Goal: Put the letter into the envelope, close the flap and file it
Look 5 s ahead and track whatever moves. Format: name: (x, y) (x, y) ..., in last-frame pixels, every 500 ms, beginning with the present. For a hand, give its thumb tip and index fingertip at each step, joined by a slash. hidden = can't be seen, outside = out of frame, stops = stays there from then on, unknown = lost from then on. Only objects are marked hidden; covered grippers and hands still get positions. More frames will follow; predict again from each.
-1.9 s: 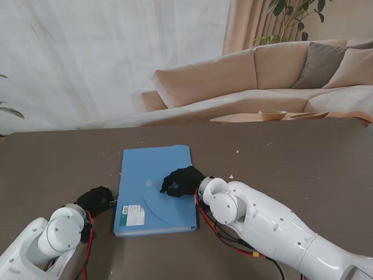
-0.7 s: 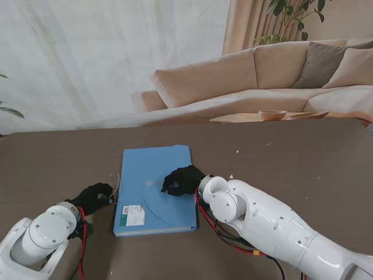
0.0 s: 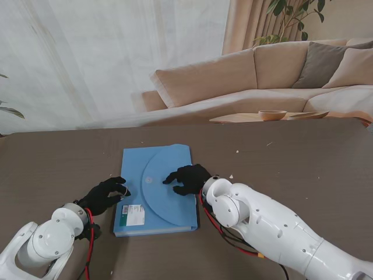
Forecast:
blue document folder: (156, 190) (159, 191) (160, 191) (161, 191) (164, 191) (166, 190) (164, 190) (163, 191) (161, 191) stops
left robot hand: (122, 197)/(129, 194) (128, 197)/(136, 194) (133, 191)/(141, 189) (140, 188)/(147, 186) (145, 187)/(153, 186) (146, 188)/(155, 185) (145, 189)/(154, 186) (144, 189)/(153, 187) (145, 189)/(153, 186) stops
right robot hand: (174, 188)/(163, 183) (172, 186)/(163, 184) (172, 186)/(165, 186) (171, 186)/(166, 187) (171, 186)/(166, 187) (174, 187)/(168, 186) (182, 189)/(173, 185) (189, 192)/(179, 183) (188, 192)/(178, 185) stops

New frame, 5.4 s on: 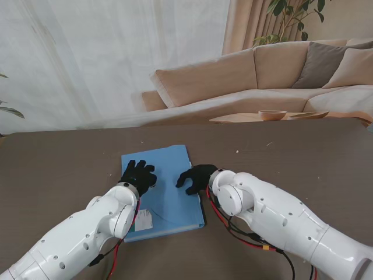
left robot hand: (148, 188)/(154, 185) (149, 188)/(155, 185) (151, 188)/(157, 184) (152, 191)/(158, 184) (152, 197)/(157, 185) (150, 197)/(156, 185) (149, 199)/(155, 187) (147, 203)/(155, 190) (147, 207)/(155, 193) (148, 203)/(156, 191) (149, 196)/(158, 185)
right robot hand: (186, 192)/(177, 187) (186, 192)/(177, 187) (186, 192)/(177, 188) (185, 191)/(176, 188) (184, 190)/(175, 187) (178, 185)/(169, 180) (174, 187)/(166, 184) (173, 189)/(165, 188) stops

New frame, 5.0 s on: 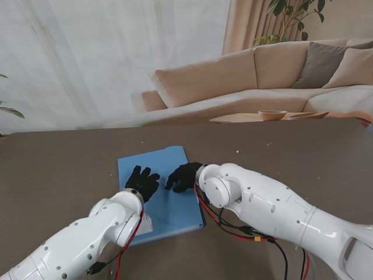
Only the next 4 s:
left robot hand: (149, 196)/(158, 185) (148, 194)/(156, 182) (142, 192)/(149, 183) (139, 192)/(145, 180) (145, 191)/(150, 170) (144, 200)/(148, 178) (145, 203)/(147, 180) (145, 204)/(147, 182) (145, 206)/(148, 185)
right robot hand: (174, 190)/(166, 188) (174, 190)/(166, 188) (175, 189)/(167, 187) (176, 182)/(169, 177) (180, 168)/(173, 155) (176, 184)/(170, 167) (175, 192)/(170, 172) (174, 195)/(170, 173) (173, 196)/(171, 173)

